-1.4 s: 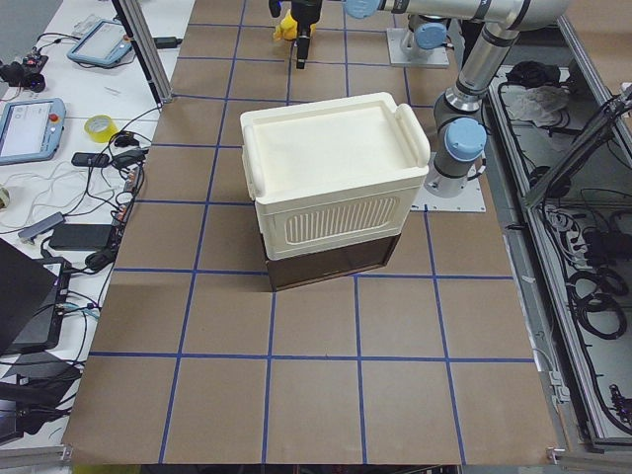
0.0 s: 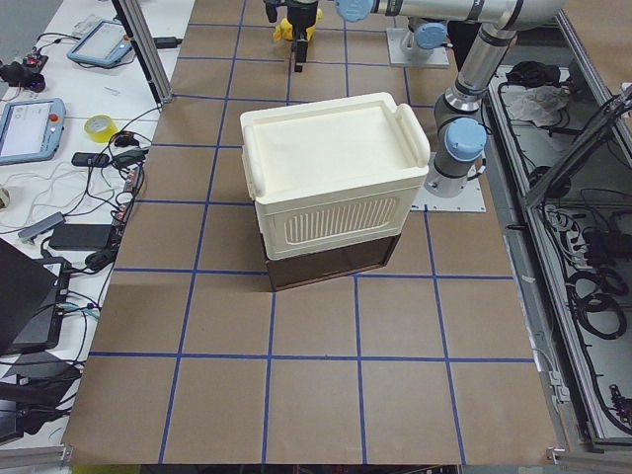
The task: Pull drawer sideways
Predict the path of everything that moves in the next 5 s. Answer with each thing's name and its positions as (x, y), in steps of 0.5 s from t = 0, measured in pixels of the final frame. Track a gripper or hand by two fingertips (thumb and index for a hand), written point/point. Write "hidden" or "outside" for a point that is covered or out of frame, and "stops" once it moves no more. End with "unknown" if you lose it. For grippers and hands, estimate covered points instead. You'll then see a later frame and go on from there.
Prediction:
robot gripper: (298, 72)/(299, 64) (301, 85)/(302, 77) (304, 98)/(304, 90) (306, 111)/(306, 103) (303, 130)/(303, 122) (301, 142)/(301, 134) (299, 152)/(299, 145) (299, 159)/(299, 152) (300, 163)/(300, 156) stops
human hand: outside outside outside outside outside outside outside outside outside (537, 45)/(540, 49) (516, 73)/(521, 77)

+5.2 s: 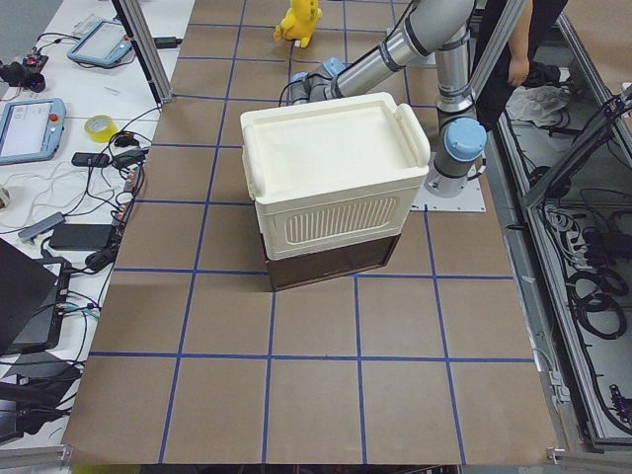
robot gripper: (300, 166)/(300, 161) (300, 165)/(300, 161) (300, 165)/(300, 161) (299, 163)/(299, 159) (298, 160)/(298, 157) (298, 156)/(298, 151) (298, 152)/(298, 145) (299, 147)/(299, 140) (301, 143)/(301, 136) (301, 131)/(302, 124) (300, 115)/(303, 108)
human hand: (509, 83)/(515, 87) (504, 99)/(510, 103) (500, 115)/(506, 119) (518, 116)/(524, 120) (544, 113)/(549, 117) (551, 130)/(556, 135) (554, 152)/(559, 158) (556, 166)/(561, 172) (557, 180)/(562, 185) (554, 169)/(559, 175) (547, 145)/(553, 149)

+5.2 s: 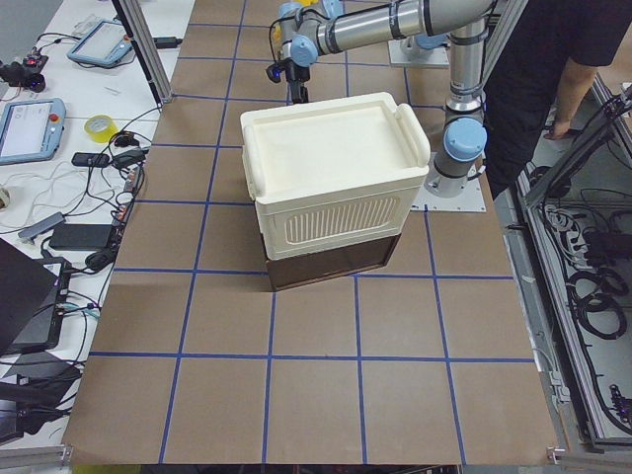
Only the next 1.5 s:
robot gripper: (299, 110)/(303, 103) (301, 88)/(303, 81) (303, 73)/(304, 65) (305, 70)/(306, 63)

